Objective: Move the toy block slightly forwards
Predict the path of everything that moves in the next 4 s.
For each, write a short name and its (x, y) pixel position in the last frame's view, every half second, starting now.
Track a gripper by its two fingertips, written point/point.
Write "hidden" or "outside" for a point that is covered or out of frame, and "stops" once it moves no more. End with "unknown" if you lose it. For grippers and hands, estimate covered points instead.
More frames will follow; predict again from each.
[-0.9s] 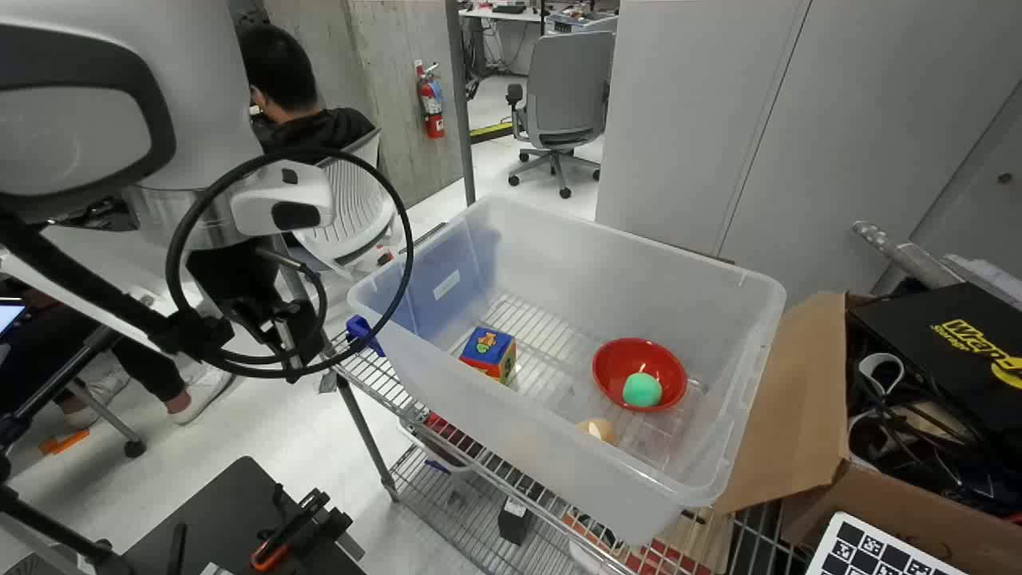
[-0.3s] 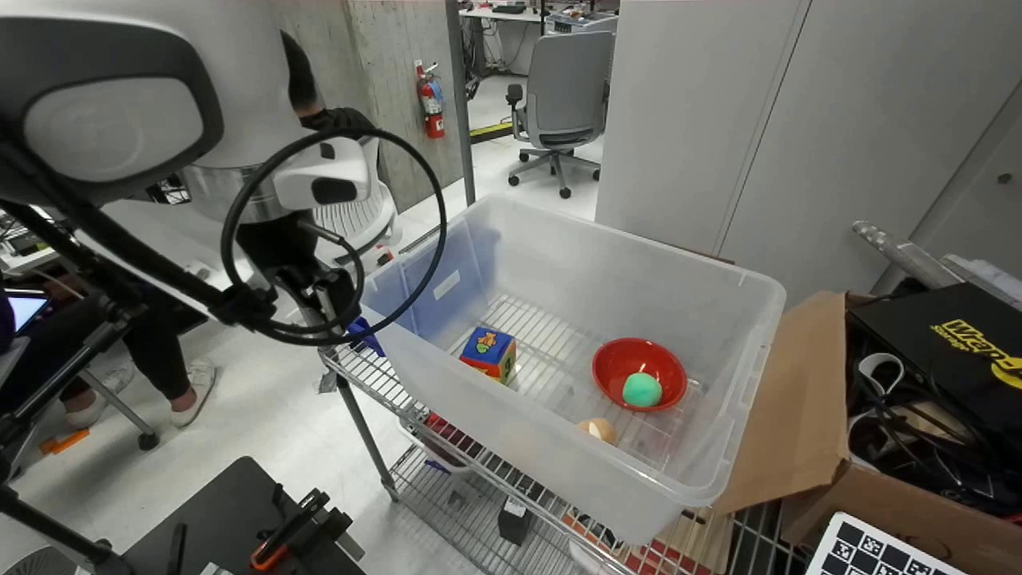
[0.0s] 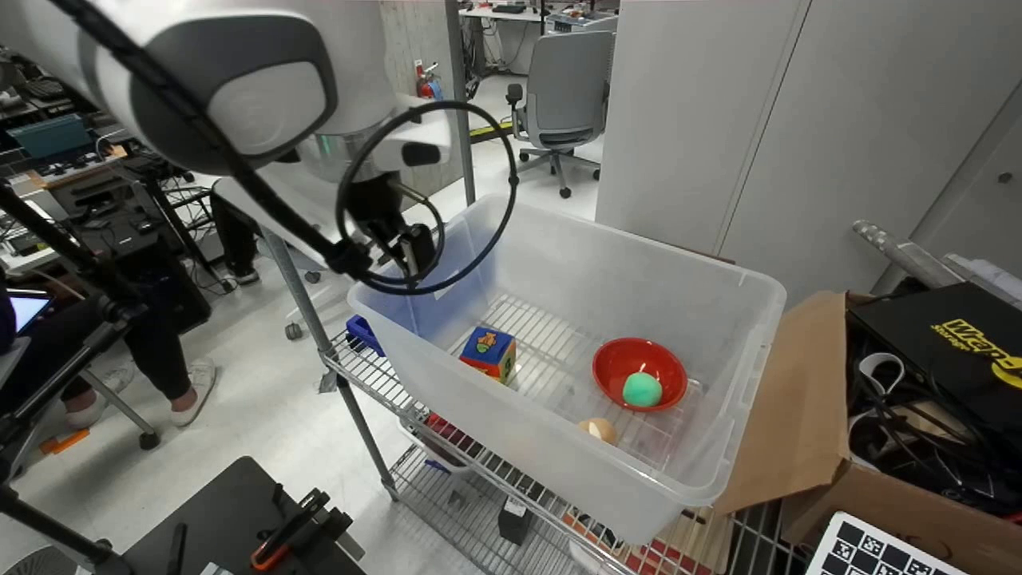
colorful toy block: (489, 356) (489, 356) (489, 356) (489, 356) (487, 351) (481, 336) (502, 318) (520, 311) (525, 324)
gripper: (409, 286)/(356, 254) (501, 308)/(462, 277) (520, 353)/(488, 326) (511, 358)/(486, 338) (509, 347)/(502, 341) (502, 328)/(501, 327) (525, 291)/(523, 290) (546, 299)/(545, 298) (548, 315)/(544, 312)

